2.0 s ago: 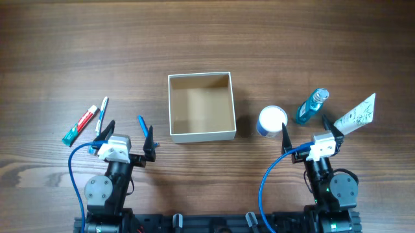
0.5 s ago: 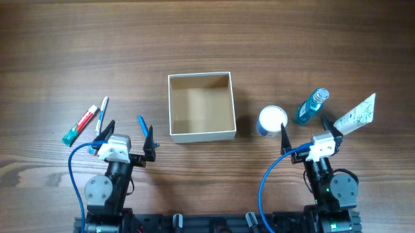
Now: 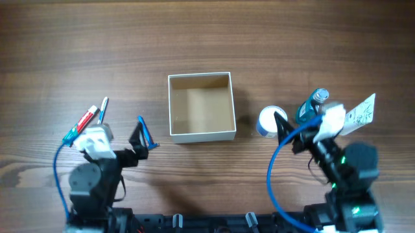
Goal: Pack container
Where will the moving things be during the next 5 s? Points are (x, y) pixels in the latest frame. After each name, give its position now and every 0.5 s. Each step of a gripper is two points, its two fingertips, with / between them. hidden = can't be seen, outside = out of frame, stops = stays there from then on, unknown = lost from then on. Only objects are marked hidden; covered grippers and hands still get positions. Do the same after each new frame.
round white and blue jar: (271, 121) (271, 121) (271, 121) (271, 121) (271, 121) (271, 123) (215, 78) (186, 89) (184, 93) stops
robot's left gripper: (105, 126)/(140, 123) (103, 121)/(138, 112) stops
robot's right gripper: (277, 113)/(311, 101) (268, 93)/(299, 86) (258, 110)/(289, 104) (257, 120)/(287, 116) (259, 122)/(284, 119) (261, 122)/(283, 119) (212, 70)/(238, 56) (174, 100)/(194, 85) (170, 98)/(193, 81) (193, 78)/(226, 66) (314, 72)/(347, 91)

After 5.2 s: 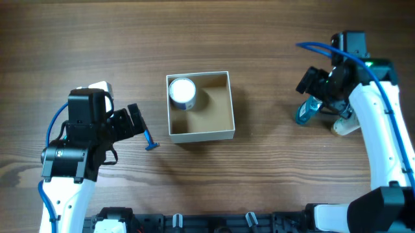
teal mouthwash bottle: (311, 107) (311, 107) (310, 106) (306, 103) (243, 72) (215, 80) (208, 85) (204, 88) stops
robot's right gripper: (303, 90)/(334, 107) (301, 94)/(323, 107) (306, 98)/(318, 104) (305, 100)/(315, 105) (234, 64)/(247, 60) (207, 78)/(218, 74) (207, 79)/(218, 77) (193, 82)/(222, 76) (254, 60)/(293, 63) (362, 88)/(395, 114) (356, 112)/(367, 118)

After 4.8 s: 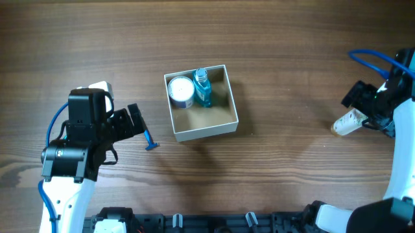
white leaf-patterned tube: (357, 116) (356, 116) (302, 67) (243, 54) (225, 59) (221, 66) (218, 70) (218, 71) (218, 71) (220, 71) (225, 71)
robot's left gripper: (103, 122)/(138, 113) (103, 122)/(138, 113) (103, 122)/(138, 113) (103, 122)/(138, 113) (103, 122)/(138, 113) (103, 122)/(138, 113) (103, 122)/(138, 113) (111, 93)/(143, 82) (140, 89)/(140, 89) (164, 80)/(164, 80) (172, 80)/(172, 80)
robot's right gripper: (348, 103)/(379, 123) (360, 114)/(362, 115) (318, 65)/(321, 65) (236, 58)/(238, 57) (229, 65)/(231, 64) (218, 70)/(227, 65) (217, 67)/(234, 59) (330, 64)/(356, 73) (330, 81)/(355, 89) stops

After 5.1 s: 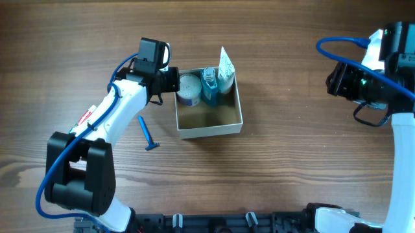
white cardboard box: (208, 102) (214, 102) (217, 102) stops
round white and blue jar: (189, 90) (195, 89) (200, 88) stops
teal mouthwash bottle: (209, 87) (216, 87) (221, 87) (221, 87) (221, 87) hidden hidden hidden (221, 87) stops
white leaf-patterned tube: (226, 71) (233, 72) (237, 72) stops
blue razor: (147, 133) (147, 133) (147, 133) (147, 134) (145, 134) hidden hidden (224, 117) stops
robot's left gripper: (173, 79)/(173, 79) (157, 83)/(183, 83) (121, 127)/(151, 112) (131, 140)/(157, 123) (139, 143)/(154, 133) (145, 135)/(146, 135) (211, 94)/(212, 94) (210, 98)/(222, 113) (107, 94)/(145, 95) (92, 122)/(122, 111) (95, 125)/(122, 115)
robot's right gripper: (329, 80)/(353, 87) (344, 77)/(371, 88) stops

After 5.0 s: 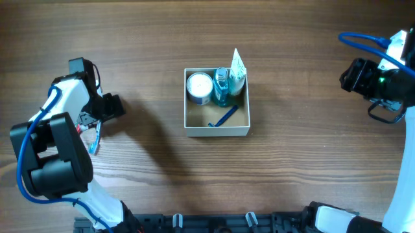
blue and white toothbrush: (99, 126) (109, 123) (132, 109) (150, 97) hidden hidden hidden (218, 113) stops
red and green toothpaste tube: (80, 126) (80, 126) (80, 126) (80, 126) (80, 126) (80, 126) (80, 126) (80, 126) (80, 126) (82, 126) (101, 120)
robot's left gripper: (96, 125)/(120, 115) (108, 121)/(110, 120) (116, 117)/(116, 117) (176, 95)/(176, 95) (217, 103)/(217, 103) (218, 105)/(219, 108) (177, 76)/(203, 102) (58, 102)/(92, 95) (73, 121)/(103, 120) (86, 124)/(94, 124) (93, 118)/(93, 118)

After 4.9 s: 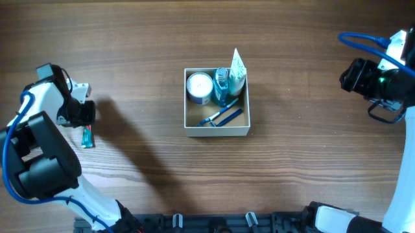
red and green toothpaste tube: (87, 125) (156, 102) (198, 106) (219, 112) stops
robot's left gripper: (89, 122)/(91, 122) (162, 83)/(162, 83) (220, 105)/(221, 105) (204, 90)/(216, 110) (103, 59)/(140, 58) (109, 81)/(144, 77) (108, 138)/(143, 135) (109, 148)/(144, 145) stops
robot's right gripper: (343, 77)/(370, 89) (340, 77)/(369, 89) (339, 77)/(368, 89) (337, 76)/(365, 87) (293, 32)/(331, 32) (297, 47)/(336, 48) (309, 124)/(345, 132) (308, 131)/(343, 139) (298, 132)/(333, 131) (285, 124)/(321, 115) (285, 124)/(321, 115)

